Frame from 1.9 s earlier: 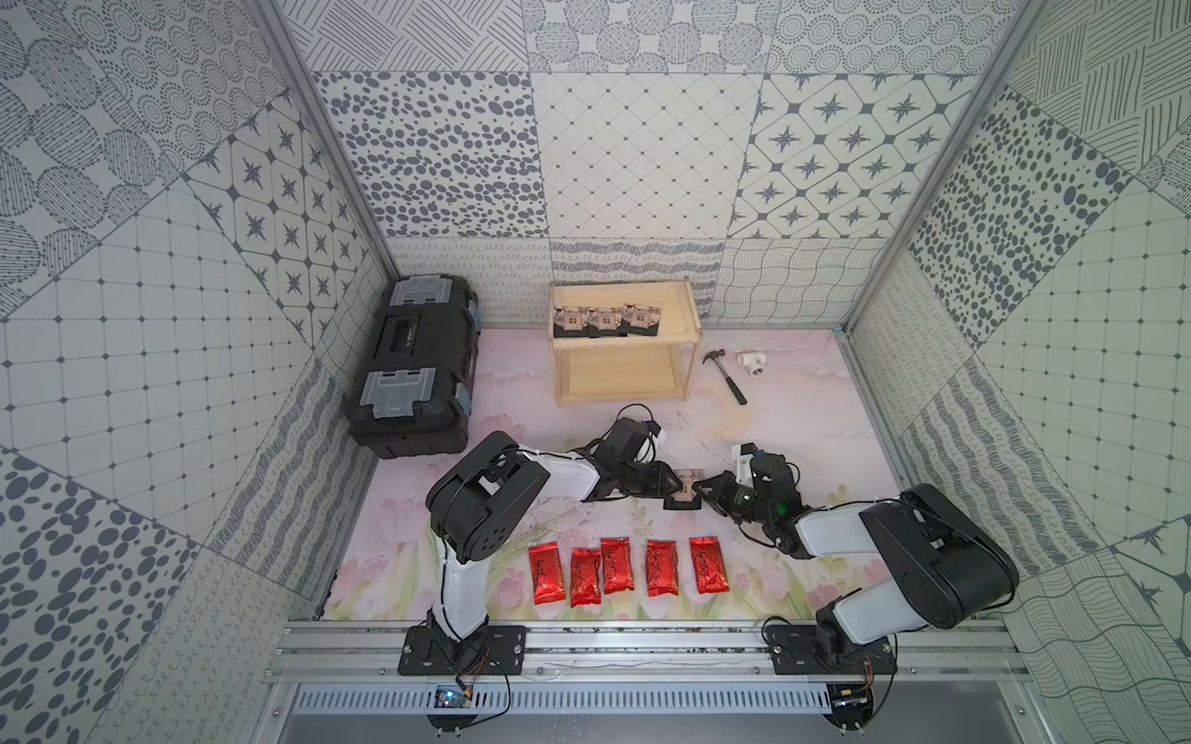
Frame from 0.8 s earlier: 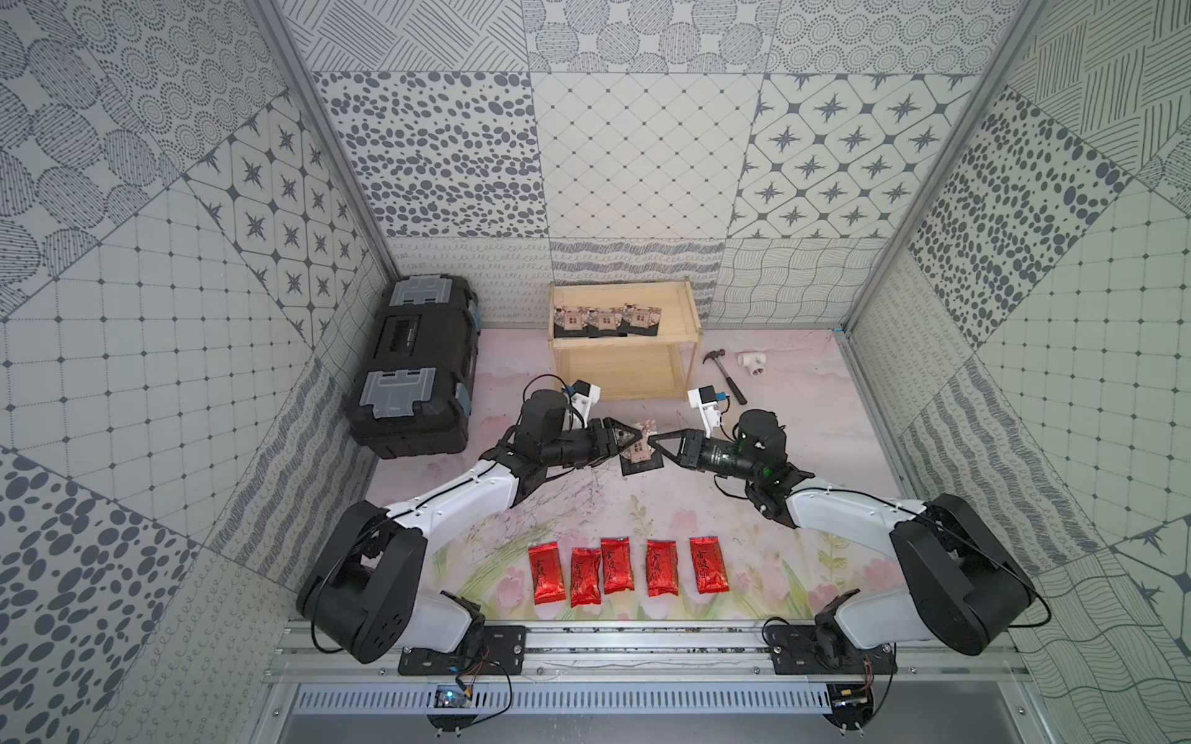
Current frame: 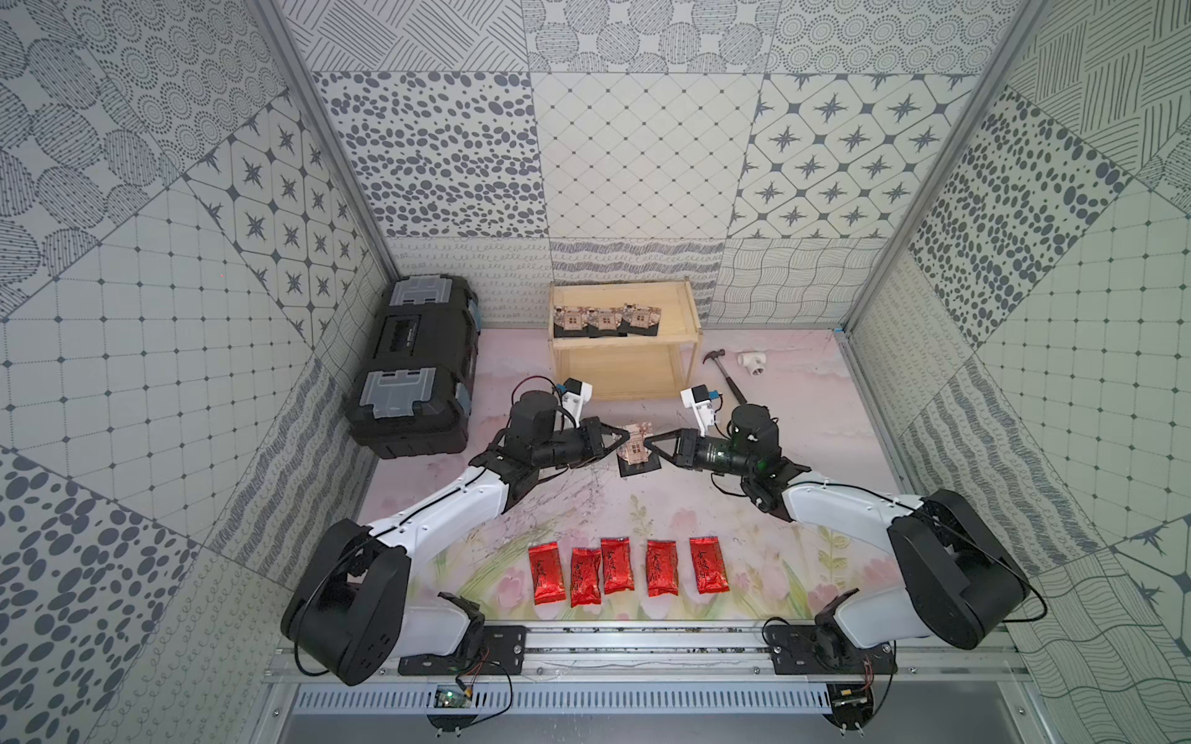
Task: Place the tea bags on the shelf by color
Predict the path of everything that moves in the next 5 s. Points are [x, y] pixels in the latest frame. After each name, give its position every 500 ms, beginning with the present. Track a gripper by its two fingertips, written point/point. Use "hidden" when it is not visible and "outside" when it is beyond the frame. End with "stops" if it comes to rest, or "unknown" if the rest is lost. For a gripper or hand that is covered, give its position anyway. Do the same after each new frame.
beige and black tea bag: [638, 448] [631, 428] [629, 395] [630, 387] [631, 383] [672, 350] [680, 319] [677, 306] [675, 308] [673, 314] [671, 317]
left gripper: [631, 435]/[629, 437] [622, 413]/[620, 417] [617, 382]/[615, 385] [616, 374]/[614, 378] [616, 370]/[614, 374] [612, 370]/[613, 375] [605, 380]/[607, 387] [600, 386]/[604, 393] stops
right gripper: [644, 437]/[648, 445] [653, 409]/[659, 418] [647, 404]/[651, 414] [644, 399]/[646, 407] [642, 394]/[642, 400] [681, 365]/[683, 367] [685, 334]/[690, 332] [680, 321]/[685, 319] [676, 321]/[681, 318] [672, 322]/[677, 316] [671, 320]/[676, 310]

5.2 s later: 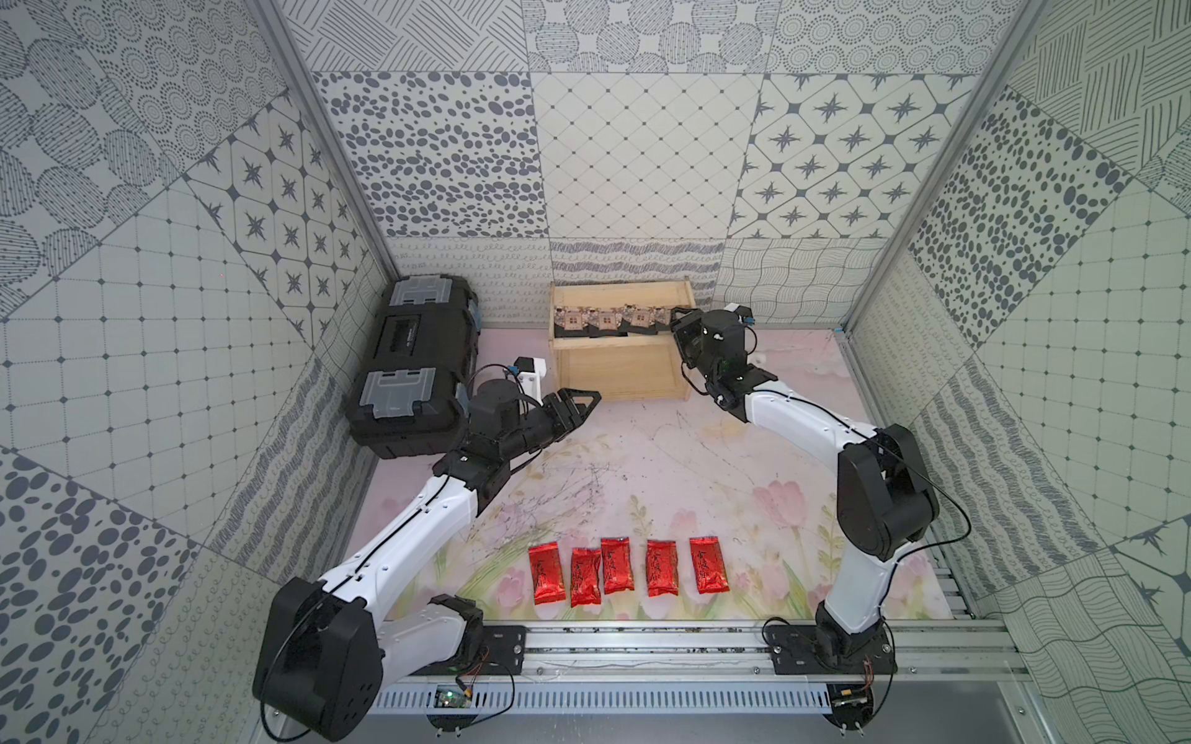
red tea bag: [547, 573] [547, 573] [547, 573] [547, 573] [547, 573] [547, 573] [546, 573] [537, 569] [558, 515] [570, 496] [579, 479]
left gripper: [597, 391]/[601, 396] [595, 394]/[598, 400] [589, 401]/[593, 408] [583, 471]/[580, 485] [566, 558]/[539, 563] [564, 578]/[532, 582] [563, 576]/[533, 580] [552, 566]/[526, 572] [569, 510]/[549, 521] [572, 469]/[556, 485] [574, 437]/[562, 456]
right gripper: [672, 320]/[676, 309] [671, 334]/[673, 329] [659, 356]/[660, 369] [650, 422]/[655, 445] [651, 424]/[658, 450] [647, 426]/[655, 452] [640, 429]/[649, 455] [632, 426]/[641, 452] [622, 433]/[633, 458] [597, 475]/[613, 500] [580, 504]/[600, 530]

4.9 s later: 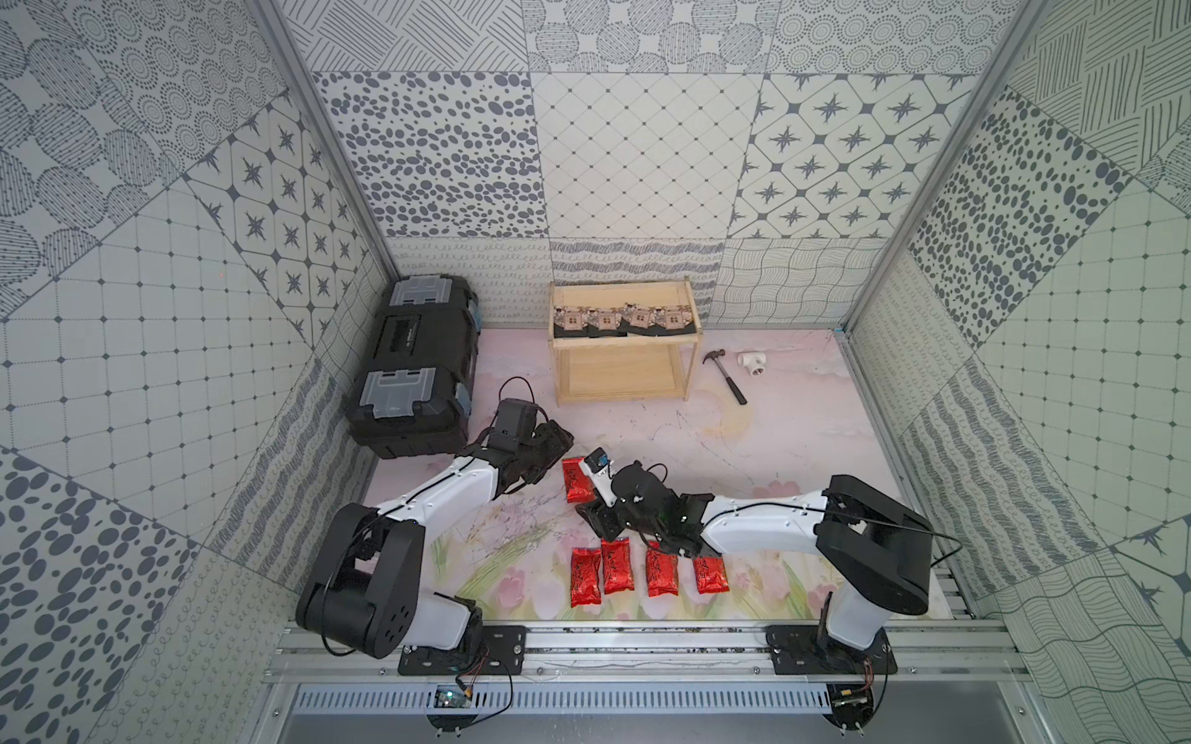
red tea bag: [579, 480] [580, 477] [581, 475] [583, 472] [584, 471] [584, 469] [584, 469] [584, 469] [588, 467] [595, 428] [586, 372]
left gripper: [573, 437]/[562, 456] [576, 438]/[564, 458] [578, 440]/[566, 459] [581, 441]/[568, 461] [582, 446]/[569, 467] [582, 450]/[569, 468] [581, 450]/[569, 467] [581, 450]/[569, 467] [579, 433]/[569, 450] [555, 417]/[549, 433] [553, 421]/[547, 436]
right gripper: [577, 508]/[597, 534] [590, 489]/[608, 513] [603, 471]/[618, 493] [616, 452]/[629, 472] [608, 463]/[617, 478] [603, 467]/[608, 476] [603, 467]/[607, 473] [603, 467]/[607, 472] [608, 467]/[610, 471] [614, 433]/[616, 437] [597, 383]/[595, 387]

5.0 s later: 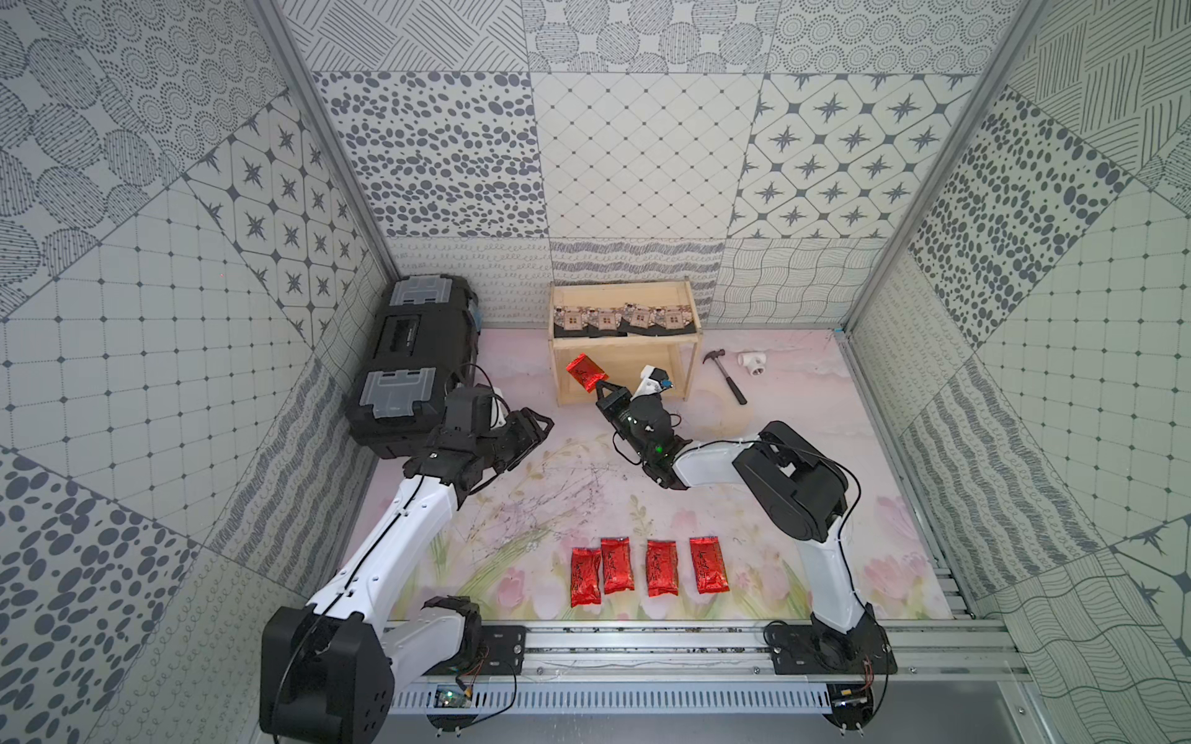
left gripper: [553, 420]/[547, 435] [553, 429]/[545, 444] [553, 433]/[545, 446] [553, 433]/[545, 446] [554, 435]/[547, 449] [556, 437]/[547, 451] [556, 438]/[547, 452] [555, 438]/[546, 452] [554, 439]/[545, 453] [555, 460]/[547, 475] [556, 489]/[545, 504]
right gripper: [597, 383]/[595, 387] [594, 380]/[590, 383] [588, 383]/[585, 387] [583, 388]/[579, 392] [580, 392]/[576, 394] [577, 391]/[571, 396] [577, 392]/[569, 399] [578, 394]/[568, 403] [574, 402]/[568, 414] [568, 476]/[585, 504] [575, 598]/[603, 622]

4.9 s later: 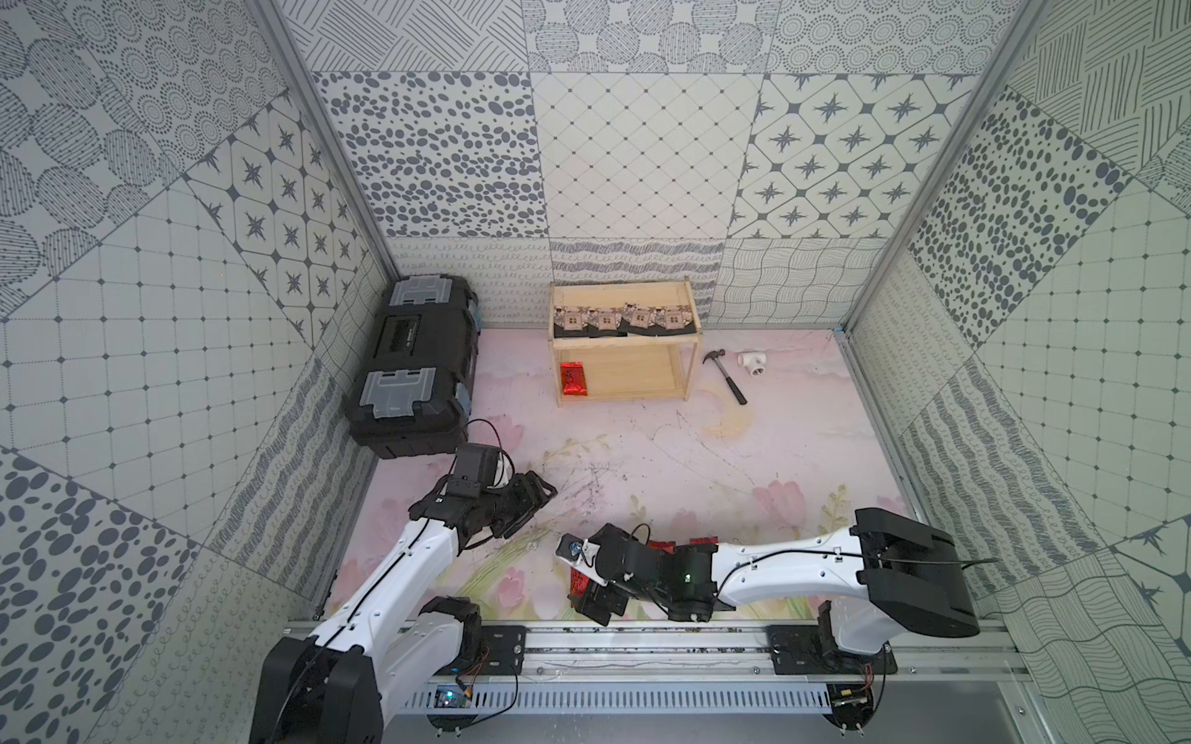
red tea bag: [586, 577] [586, 577] [571, 546] [566, 537] [566, 538] [566, 525] [566, 515] [566, 515] [567, 515] [569, 512] [571, 491]
right gripper: [573, 599]/[601, 623] [590, 595]/[618, 618] [587, 545]/[612, 566] [571, 529]/[597, 552] [566, 554]/[592, 577] [567, 547]/[592, 568] [564, 520]/[591, 543] [563, 498]/[593, 526] [569, 505]/[598, 533] [571, 503]/[601, 532] [578, 478]/[604, 508]

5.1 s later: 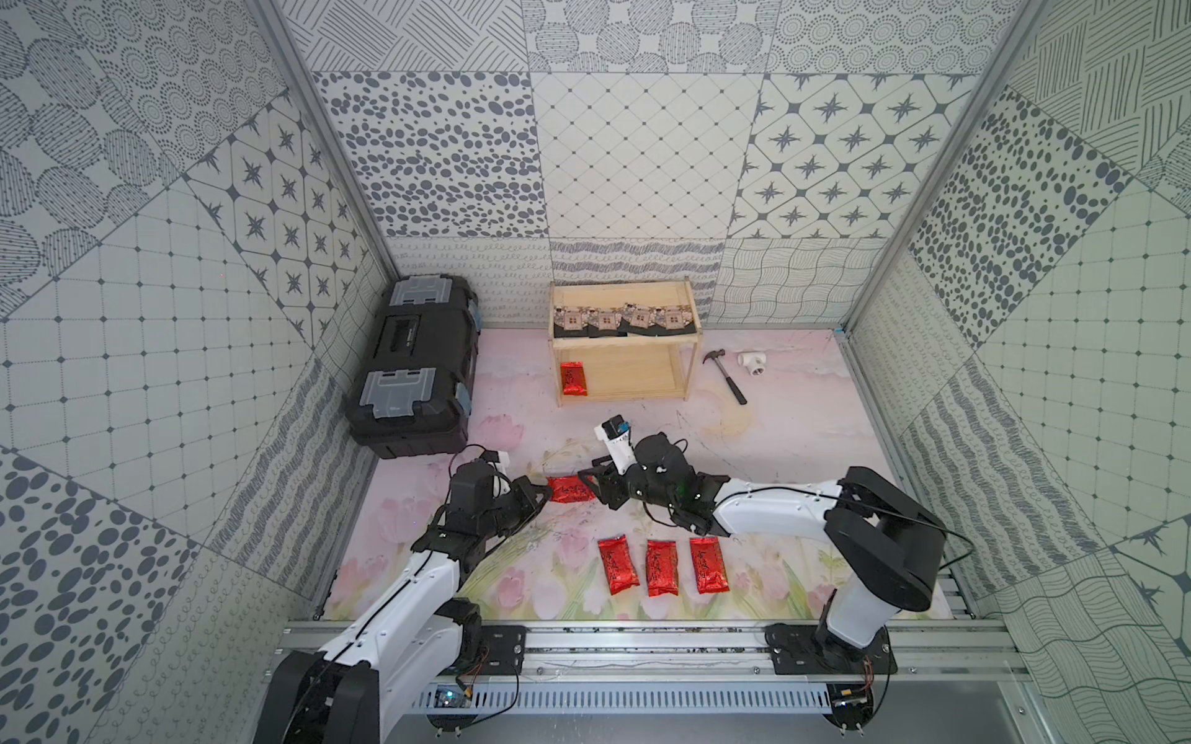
red tea bag: [571, 487] [587, 469] [603, 451] [605, 446] [613, 426] [608, 394] [608, 377] [604, 374] [599, 372] stops
left gripper: [551, 489]/[547, 495] [566, 467]/[563, 472] [580, 445]/[578, 449] [584, 438]/[583, 443] [583, 418]/[583, 425] [577, 422]/[576, 429] [574, 433]/[569, 442] stops
right gripper: [579, 474]/[605, 504] [600, 462]/[617, 482] [621, 450]/[629, 460] [624, 446]/[629, 452] [629, 434]/[631, 438] [619, 407]/[619, 410] [615, 390]/[612, 392] [608, 385]/[604, 387] [602, 384]/[599, 385] stops

